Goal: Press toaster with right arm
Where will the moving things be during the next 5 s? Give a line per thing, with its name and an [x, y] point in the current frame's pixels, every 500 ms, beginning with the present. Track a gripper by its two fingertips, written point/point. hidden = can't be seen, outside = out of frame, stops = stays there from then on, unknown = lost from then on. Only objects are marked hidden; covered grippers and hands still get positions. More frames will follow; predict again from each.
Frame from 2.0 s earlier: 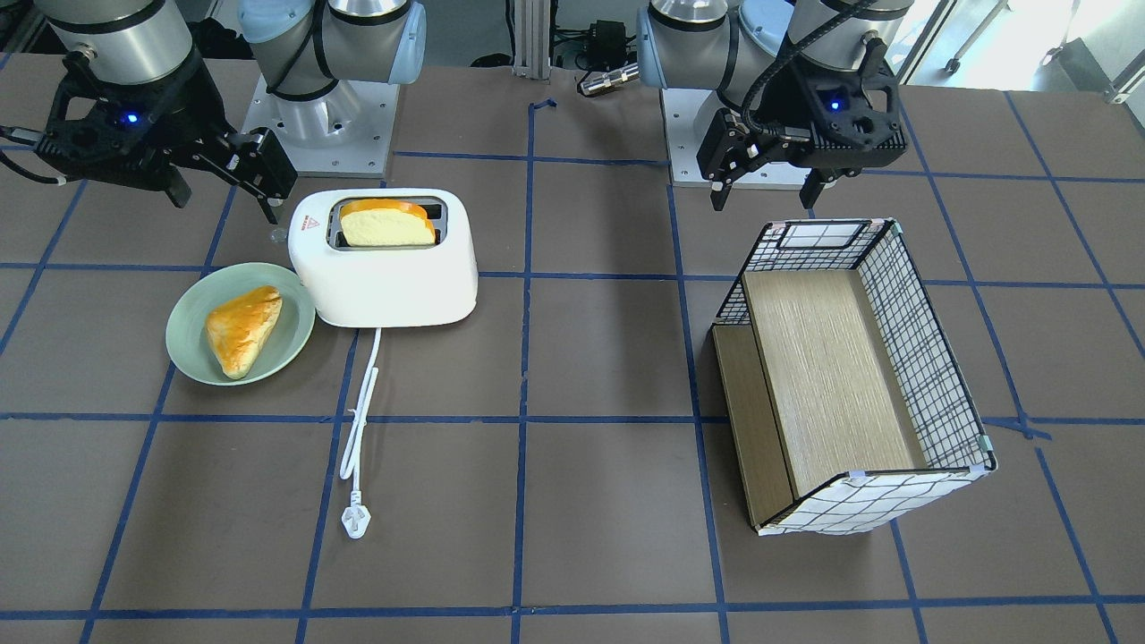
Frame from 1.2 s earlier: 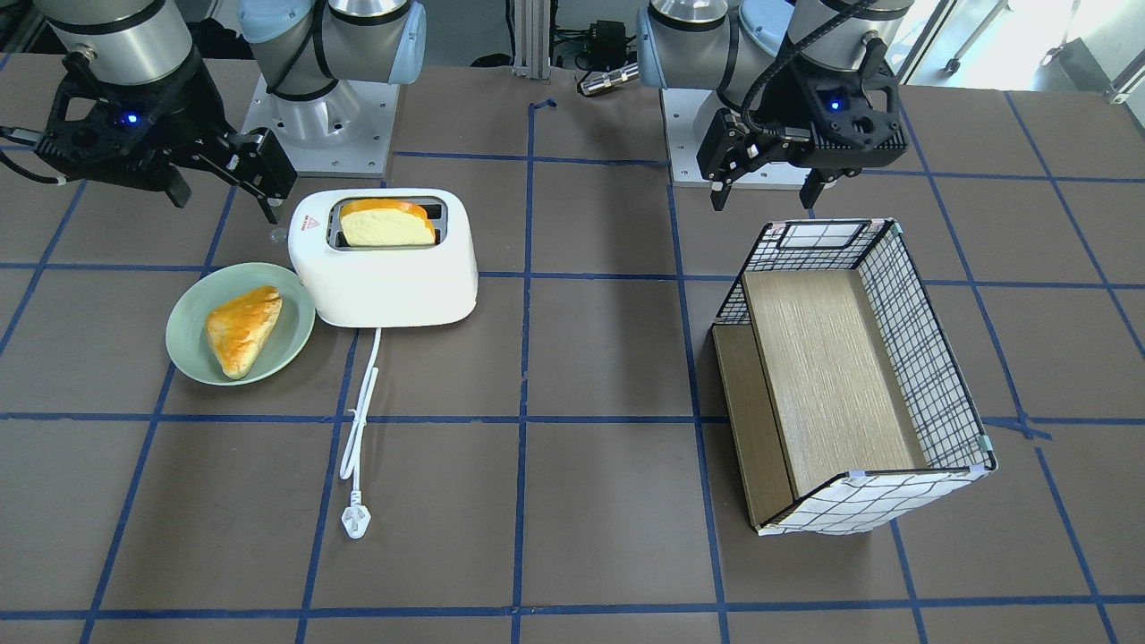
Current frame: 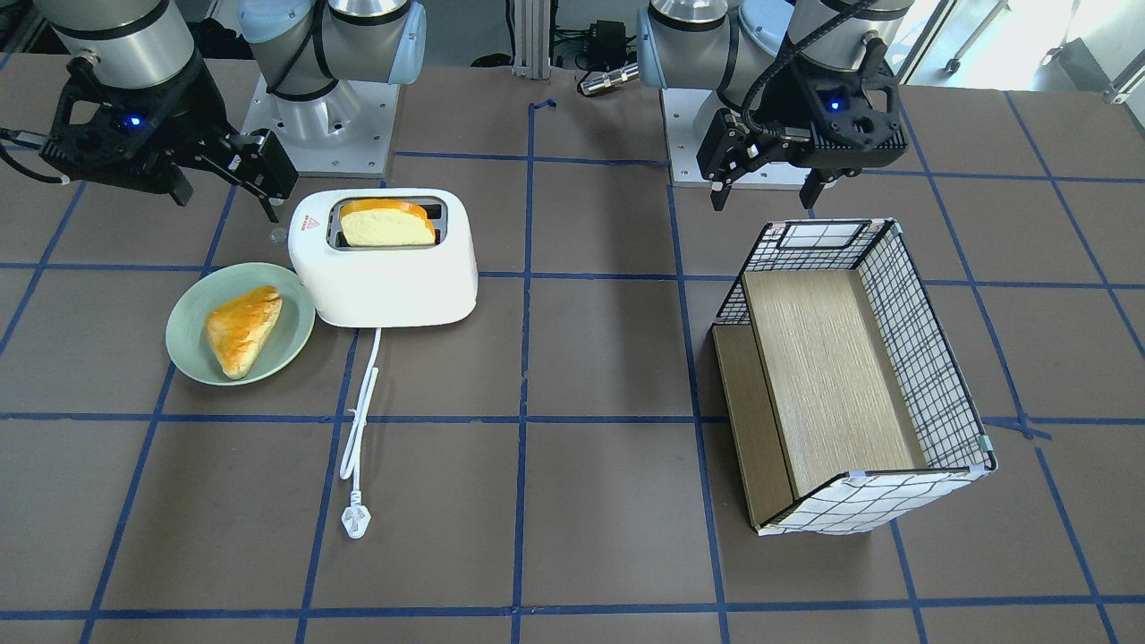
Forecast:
robot's right gripper: [278, 218]/[193, 202] [279, 218]/[193, 202] [274, 220]/[198, 205] [261, 216]/[221, 208] [241, 210]/[241, 209] [230, 225]/[230, 225] [239, 233]/[239, 233] [262, 227]/[262, 227] [282, 220]/[281, 220] stops

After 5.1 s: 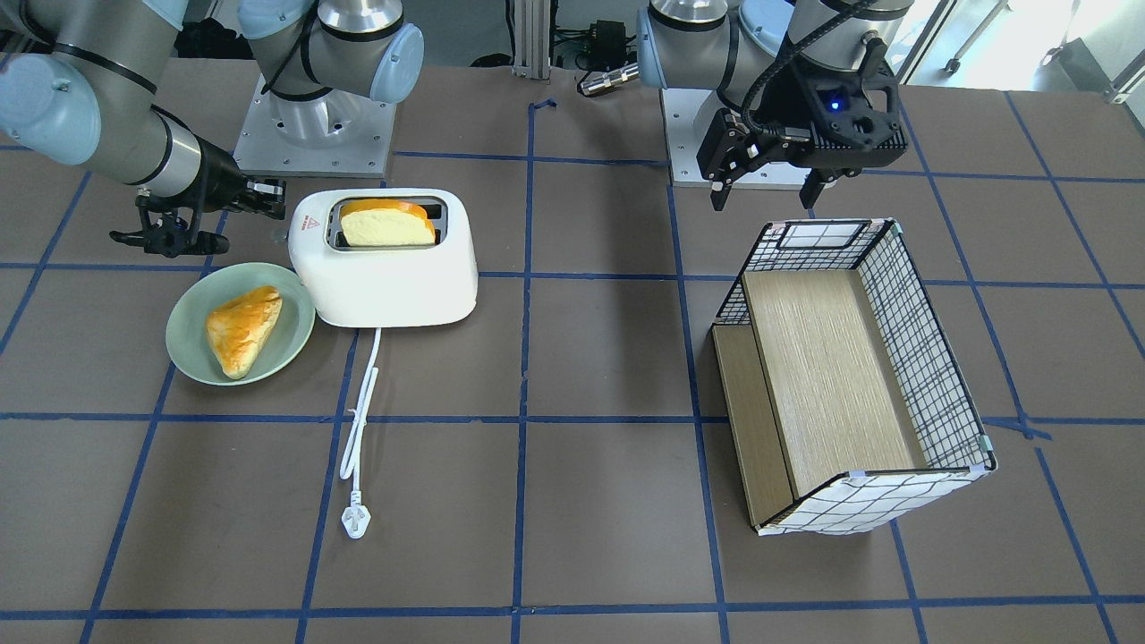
robot's right gripper: [282, 213]/[282, 213] [282, 214]/[281, 214] [283, 218]/[283, 218] [275, 208]/[275, 208] [275, 214]/[275, 214] [283, 221]/[283, 221] [290, 228]/[290, 228] [291, 239]/[290, 239] [284, 239]/[284, 239] [263, 216]/[262, 216] [211, 211]/[163, 206]

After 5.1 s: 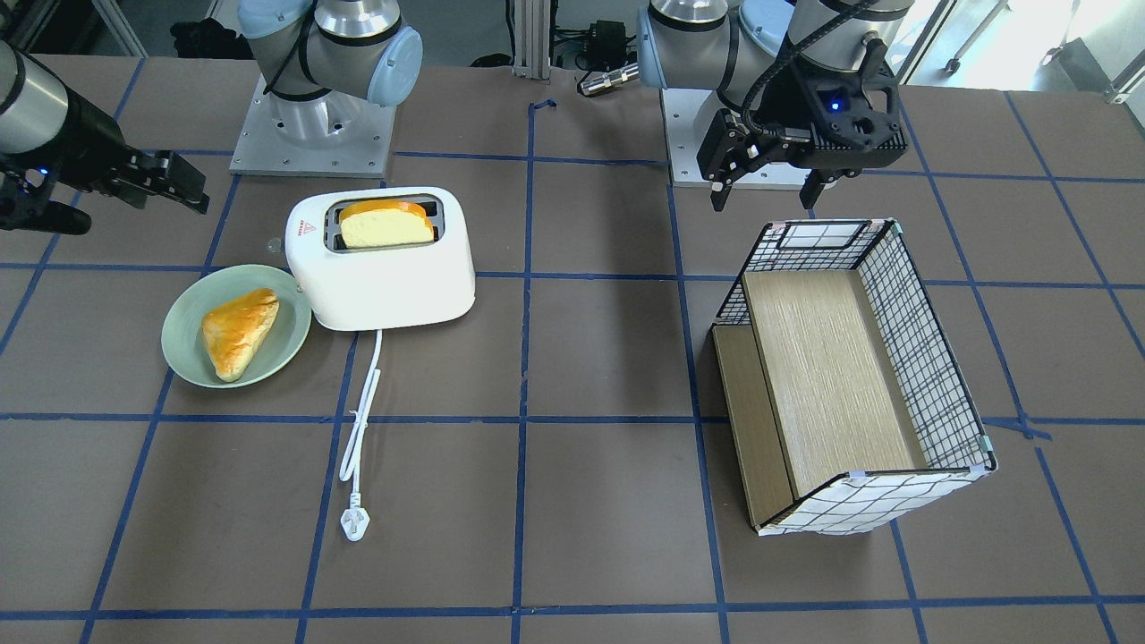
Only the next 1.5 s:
robot's right gripper: [204, 207]/[148, 201] [157, 187]/[75, 172] [213, 203]/[128, 186] [282, 204]/[196, 187]

